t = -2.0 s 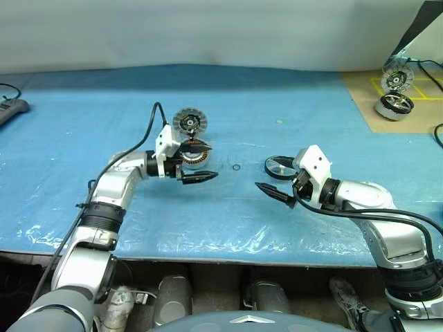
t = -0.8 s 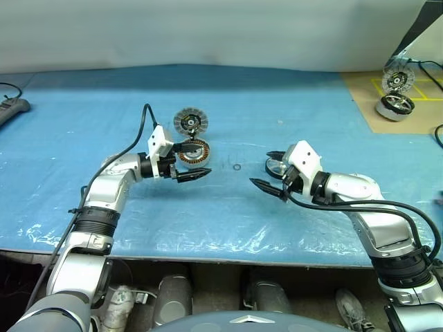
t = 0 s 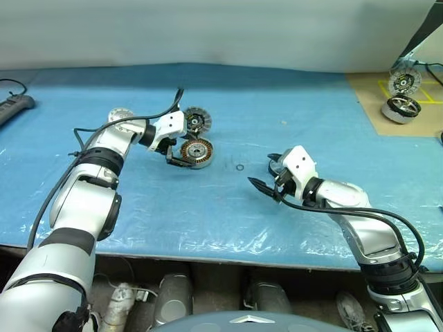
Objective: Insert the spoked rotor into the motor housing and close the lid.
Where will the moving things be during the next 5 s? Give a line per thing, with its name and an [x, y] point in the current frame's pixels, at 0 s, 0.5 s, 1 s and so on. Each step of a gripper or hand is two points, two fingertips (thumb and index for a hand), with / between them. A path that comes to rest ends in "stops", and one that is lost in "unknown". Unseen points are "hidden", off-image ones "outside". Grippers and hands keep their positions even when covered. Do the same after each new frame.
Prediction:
motor housing with copper coils: [197, 153] [198, 152] [198, 150] [207, 165] [217, 182] [221, 187] [224, 182] [222, 182] [220, 181] [217, 180] [214, 180]
round grey motor lid: [195, 121] [195, 120] [194, 118] [209, 134] [226, 150] [228, 154] [225, 148] [220, 147] [219, 147] stops
left gripper: [196, 165]/[198, 139] [198, 174]/[201, 148] [199, 172]/[201, 147] [203, 181]/[207, 164] [211, 198]/[217, 181] [216, 202]/[222, 185] [224, 200]/[226, 180] [223, 202]/[221, 178] [216, 200]/[211, 175] [208, 197]/[201, 173] [200, 193]/[192, 170]
right gripper: [248, 177]/[267, 155] [254, 177]/[276, 158] [256, 179]/[278, 160] [255, 179]/[278, 161] [254, 180]/[277, 162] [253, 185]/[279, 168] [251, 186]/[275, 167] [248, 183]/[270, 163] [242, 179]/[262, 160] [236, 174]/[255, 156] [230, 170]/[246, 154]

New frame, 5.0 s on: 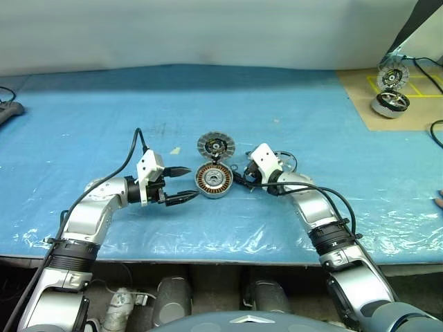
small dark washer: [234, 167] [234, 167] [238, 167] [219, 164] [215, 174] stops
left gripper: [200, 193]/[192, 170] [202, 188]/[195, 165] [206, 189]/[199, 164] [210, 194]/[201, 170] [200, 193]/[188, 169] [203, 197]/[191, 174] [201, 195]/[190, 172] [204, 196]/[191, 173] [201, 197]/[189, 175] [201, 189]/[189, 169] [206, 193]/[194, 171]
right gripper: [230, 170]/[246, 154] [232, 168]/[236, 163] [237, 169]/[241, 164] [218, 166]/[219, 160] [213, 176]/[217, 170] [210, 178]/[214, 172] [210, 178]/[214, 170] [209, 179]/[216, 165] [208, 170]/[211, 165] [215, 175]/[218, 168] [250, 169]/[257, 155]

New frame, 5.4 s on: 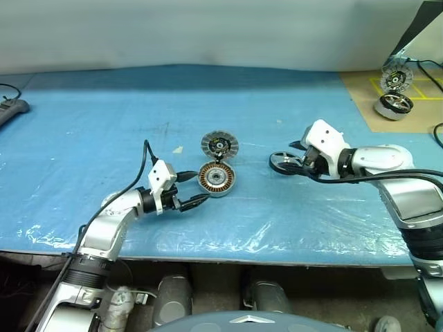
spoked rotor with black rim: [286, 163] [286, 164] [285, 165] [284, 166] [246, 168] [226, 170] [221, 170] [218, 173] stops
left gripper: [210, 195]/[199, 173] [210, 195]/[198, 173] [210, 195]/[198, 173] [210, 194]/[198, 172] [208, 193]/[196, 172] [206, 190]/[195, 169] [209, 191]/[198, 170] [208, 190]/[196, 169] stops
right gripper: [278, 165]/[289, 145] [281, 169]/[291, 149] [281, 169]/[288, 156] [281, 170]/[286, 163] [245, 171]/[249, 164] [226, 172]/[230, 165] [221, 174]/[227, 164] [221, 173]/[230, 160] [216, 170]/[224, 159] [215, 168]/[218, 164] [218, 171]/[220, 168]

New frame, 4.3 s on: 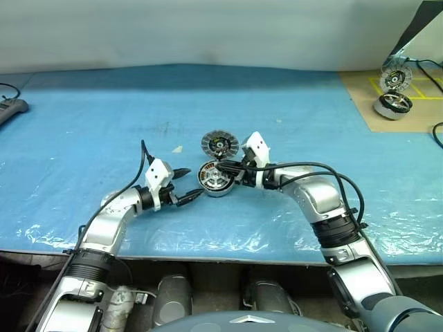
round grey motor lid: [220, 145] [220, 145] [220, 145] [220, 145] [220, 145] [220, 145] [220, 147] [220, 156] [217, 166] [215, 175] [214, 174]
left gripper: [204, 190]/[191, 170] [206, 189]/[193, 169] [207, 188]/[195, 168] [207, 189]/[194, 169] [205, 185]/[193, 165] [205, 180]/[192, 160] [207, 181]/[195, 160] [207, 184]/[195, 164] [205, 188]/[194, 167] stops
right gripper: [215, 167]/[217, 163] [217, 170]/[220, 166] [219, 173]/[222, 170] [216, 170]/[219, 166] [216, 164]/[219, 160] [235, 152]/[238, 150] [240, 139]/[244, 136] [214, 142]/[218, 138] [214, 147]/[219, 140] [214, 151]/[220, 142] [220, 165]/[234, 148]
human right hand: outside outside outside outside outside outside outside outside outside [234, 93]/[226, 86] [201, 178]/[187, 164]

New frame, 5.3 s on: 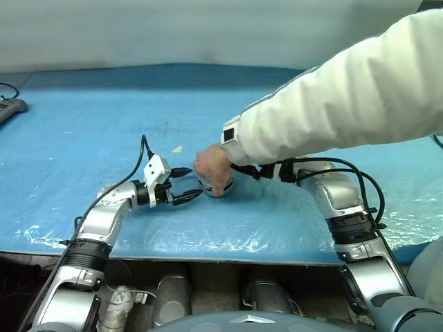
round grey motor lid: [213, 174] [218, 151] [218, 146] [219, 156] [217, 167] [215, 178] [215, 177] [215, 177] [215, 178] [213, 177] [219, 178]
right gripper: [227, 164]/[242, 147] [242, 166]/[258, 154] [247, 158]/[264, 148] [240, 160]/[252, 153] [227, 170]/[234, 164] [214, 179]/[216, 175] [210, 180]/[217, 164] [208, 183]/[217, 160] [210, 186]/[216, 164] [207, 185]/[215, 163] [213, 185]/[220, 165]
human right hand: [218, 193]/[201, 176] [221, 147]/[203, 152] [219, 140]/[204, 142] outside outside outside outside outside outside outside outside

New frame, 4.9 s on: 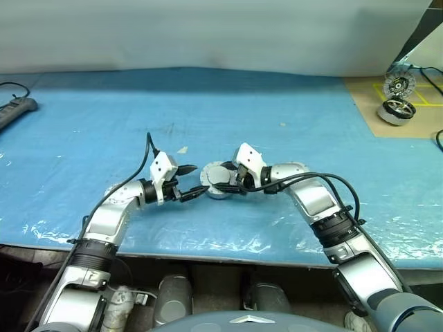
motor housing with copper coils: [219, 181] [220, 183] [221, 183] [220, 183] [220, 183] [219, 184] [216, 183] [212, 180] [212, 179] [223, 145] [219, 136]
round grey motor lid: [219, 178] [220, 179] [221, 180] [220, 179] [219, 179] [219, 180] [215, 181] [210, 177] [210, 176] [223, 141] [219, 132]
left gripper: [210, 187]/[198, 167] [206, 180]/[205, 177] [206, 179]/[205, 176] [206, 179]/[205, 176] [207, 178]/[206, 176] [207, 178]/[206, 175] [204, 178]/[202, 175] [199, 174]/[197, 171] [199, 178]/[197, 176] [186, 150]/[185, 147] [194, 141]/[193, 137]
right gripper: [213, 185]/[220, 165] [215, 186]/[221, 165] [213, 190]/[224, 165] [228, 166]/[241, 153] [235, 178]/[241, 177] [226, 185]/[231, 192] [222, 178]/[227, 187] [222, 173]/[228, 181] [222, 170]/[228, 178] [237, 138]/[237, 148] [235, 129]/[234, 140]

